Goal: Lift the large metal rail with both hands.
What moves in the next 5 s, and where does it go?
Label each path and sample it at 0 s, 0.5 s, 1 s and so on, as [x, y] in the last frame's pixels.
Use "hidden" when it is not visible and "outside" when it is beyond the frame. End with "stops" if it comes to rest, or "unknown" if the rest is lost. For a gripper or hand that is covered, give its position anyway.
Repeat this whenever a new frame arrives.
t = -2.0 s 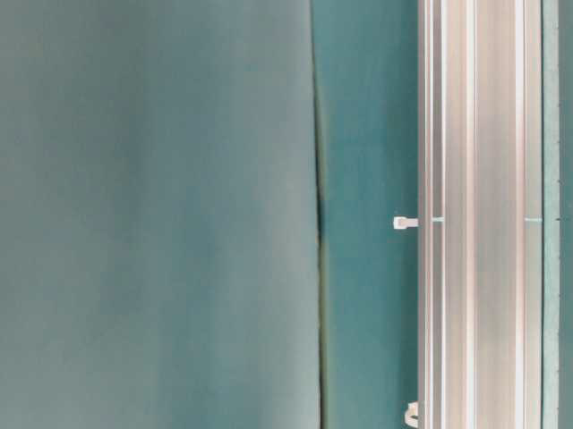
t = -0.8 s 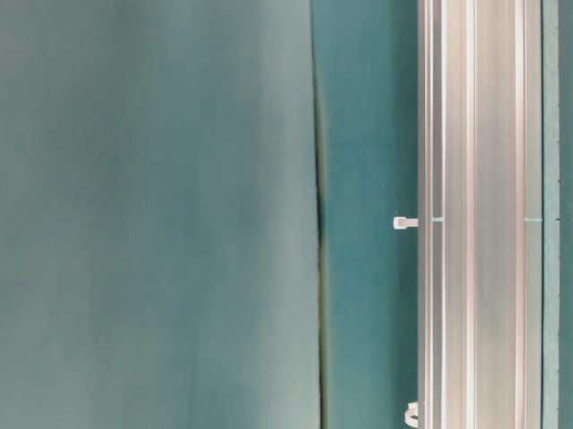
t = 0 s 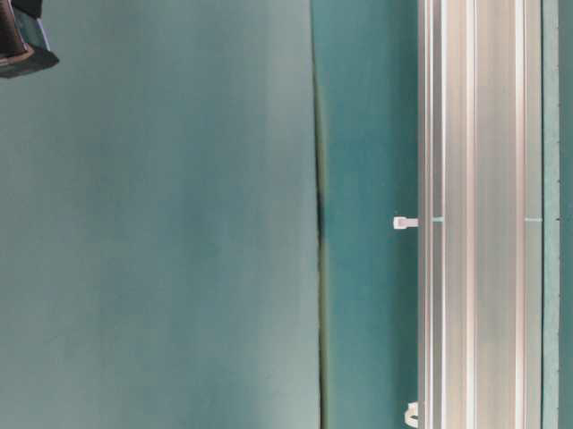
large metal rail: [480, 217] [480, 217] [480, 217] [480, 217] [480, 217] [480, 217] [480, 217] [435, 220] [314, 220] [152, 218] [39, 216]

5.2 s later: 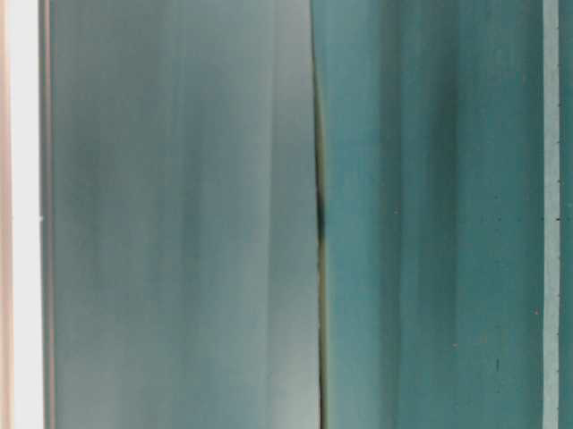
large metal rail: [4, 215] hidden hidden hidden hidden [27, 193] [157, 199] [280, 210] [391, 222] [447, 219] [464, 217]

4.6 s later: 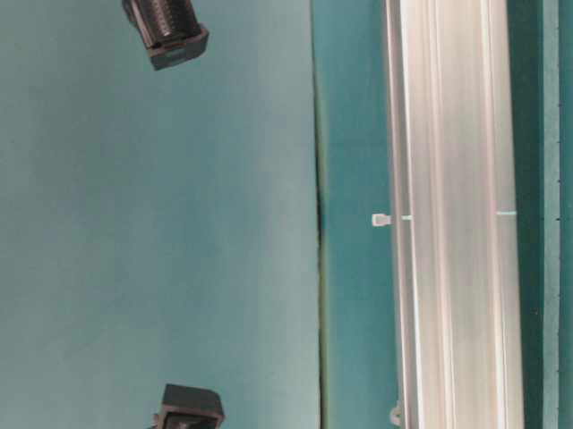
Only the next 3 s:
large metal rail: [454, 214] [467, 218] [478, 217] [482, 216] stops

